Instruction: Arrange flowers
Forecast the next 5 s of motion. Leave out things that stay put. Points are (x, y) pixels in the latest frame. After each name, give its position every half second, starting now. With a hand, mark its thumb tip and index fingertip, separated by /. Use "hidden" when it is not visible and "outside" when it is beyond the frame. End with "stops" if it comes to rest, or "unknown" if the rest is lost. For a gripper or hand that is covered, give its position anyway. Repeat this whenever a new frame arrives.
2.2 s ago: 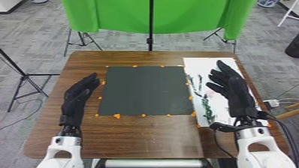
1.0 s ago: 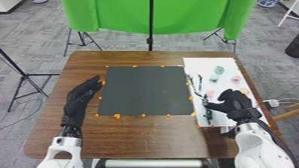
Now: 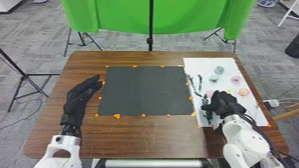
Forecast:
leafy green sprig: (207, 110) (206, 111) (206, 108) (169, 88) (137, 94) (126, 103) (125, 103) (126, 101) (127, 100) (127, 100) (124, 101)
left hand: (91, 91)/(99, 75) (88, 89)/(97, 74) (85, 89)/(94, 75) (67, 89)/(73, 75) (69, 91)/(76, 77) (79, 89)/(87, 76) (85, 87)/(94, 75) (84, 87)/(93, 75) (80, 89)/(89, 76) (78, 91)/(87, 78) (77, 92)/(87, 78)
right hand: (202, 108)/(212, 100) (201, 110)/(206, 102) (201, 103)/(206, 97) (164, 83)/(169, 77) (133, 88)/(137, 81) (122, 96)/(126, 89) (118, 95)/(124, 88) (114, 94)/(122, 87) (117, 95)/(127, 89) (128, 101)/(136, 94) (118, 108)/(126, 99)

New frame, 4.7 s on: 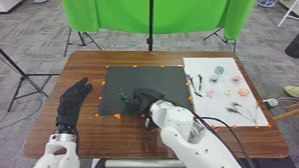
thin branching sprig: (244, 112) (244, 112) (244, 112) (244, 112) (244, 112) (235, 103) (222, 92) (204, 89) (177, 95) (150, 102) (139, 105)
left hand: (78, 91)/(87, 78) (77, 92)/(87, 78) (75, 92)/(85, 79) (68, 92)/(77, 79) (66, 92)/(76, 78) (66, 92)/(76, 79) (67, 92)/(76, 79) (67, 92)/(77, 79) (68, 92)/(78, 79) stops
right hand: (126, 104)/(134, 96) (114, 111)/(121, 101) (115, 104)/(123, 97) (190, 83)/(200, 73) (231, 98)/(245, 91) (228, 98)/(240, 92) (218, 90)/(226, 85) (201, 87)/(207, 83) (173, 93)/(180, 87) (145, 98)/(153, 90) (141, 100)/(149, 93)

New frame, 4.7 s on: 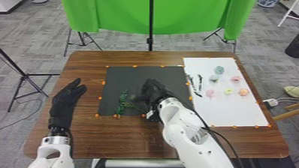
dark forked sprig: (195, 85) (195, 85) (195, 85) (195, 85) (195, 85) (195, 85) (195, 85) (195, 85) (195, 86) (193, 84) (185, 88)
right hand: (134, 100)/(142, 91) (146, 99)/(154, 93) (151, 100)/(160, 96) (146, 103)/(154, 101) (141, 107)/(149, 106) (164, 88)/(174, 84) (184, 79)/(197, 73) (187, 84)/(197, 78) (188, 85)/(192, 80) (187, 80)/(191, 76) (180, 83)/(184, 78)

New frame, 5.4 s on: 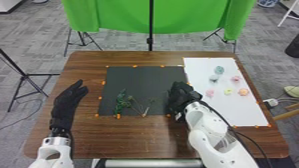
light pink flower: (210, 94) (210, 94) (210, 94) (210, 94) (209, 93) (207, 90) (205, 87) (174, 62) (110, 82) (101, 96) (104, 97)
left hand: (72, 93)/(82, 80) (73, 93)/(83, 80) (73, 93)/(83, 80) (73, 93)/(83, 80) (72, 93)/(82, 80) (68, 93)/(78, 79) (64, 92)/(73, 79) (52, 92)/(57, 79) (55, 94)/(60, 80) (59, 93)/(64, 78) (61, 91)/(65, 77)
right hand: (168, 103)/(170, 96) (166, 105)/(170, 97) (164, 102)/(171, 95) (183, 91)/(191, 84) (199, 82)/(207, 76) (202, 86)/(207, 80) (205, 90)/(207, 84) (176, 66)/(178, 60) (114, 84)/(111, 77) (105, 98)/(100, 91) (109, 99)/(104, 91)

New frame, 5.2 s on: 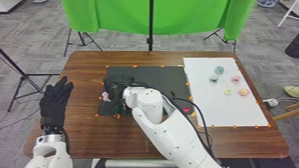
left hand: (61, 91)/(66, 77) (59, 92)/(64, 77) (57, 92)/(63, 78) (56, 93)/(63, 78) (56, 93)/(63, 79) (57, 94)/(64, 80) (57, 95)/(64, 81) (58, 94)/(64, 80) (61, 92)/(67, 78) (64, 91)/(71, 77) (66, 91)/(73, 77)
right hand: (110, 98)/(106, 91) (126, 75)/(126, 67) (141, 51)/(146, 43) (191, 67)/(198, 60) (225, 87)/(233, 81) (227, 94)/(231, 88) (207, 76)/(210, 70) (172, 60)/(174, 54) (129, 72)/(128, 66) (121, 83)/(118, 77) (121, 84)/(119, 78)

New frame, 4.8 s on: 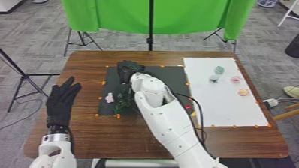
right hand: (122, 83)/(120, 77) (121, 84)/(118, 79) (123, 91)/(119, 81) (128, 95)/(123, 82) (130, 89)/(124, 79) (143, 84)/(137, 77) (179, 87)/(179, 80) (215, 91)/(221, 83) (240, 94)/(246, 88) (227, 78)/(231, 72) (149, 72)/(149, 65)

